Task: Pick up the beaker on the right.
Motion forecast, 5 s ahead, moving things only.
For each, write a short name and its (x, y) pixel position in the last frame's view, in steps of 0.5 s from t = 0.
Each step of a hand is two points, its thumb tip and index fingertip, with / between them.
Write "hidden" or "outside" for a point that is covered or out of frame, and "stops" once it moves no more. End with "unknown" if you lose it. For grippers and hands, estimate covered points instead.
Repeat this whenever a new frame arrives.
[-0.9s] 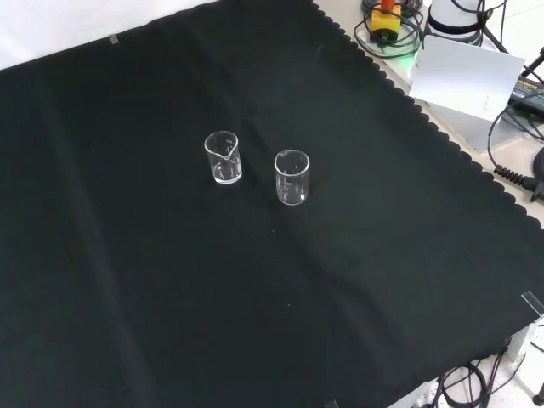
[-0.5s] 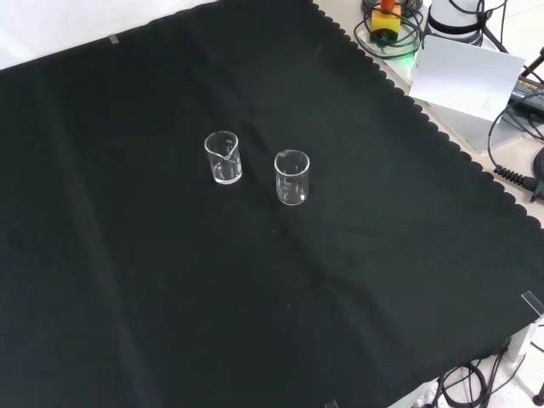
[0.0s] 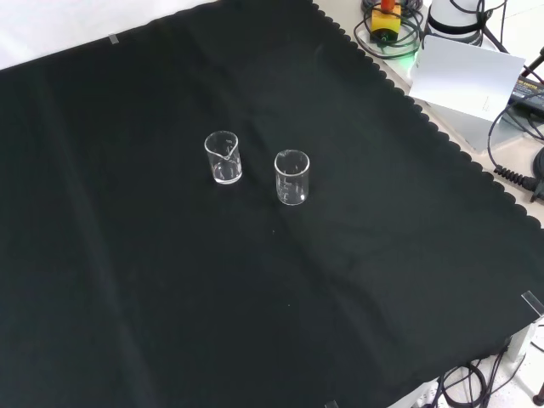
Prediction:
white and black robot hand: outside outside outside (246, 38)/(185, 22) (236, 63)/(174, 49) (232, 93)/(169, 83) (246, 134)/(183, 136) (249, 137)/(186, 142) (246, 142)/(188, 150) (245, 147)/(191, 157) (245, 152)/(193, 162)

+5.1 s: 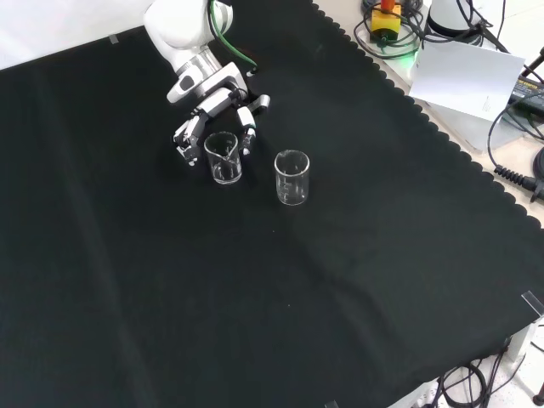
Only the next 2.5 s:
white and black robot hand: (245, 153)/(193, 163) (246, 157)/(196, 167) (245, 157)/(198, 169) (243, 157)/(200, 170) (241, 159)/(202, 171) (241, 156)/(204, 165)

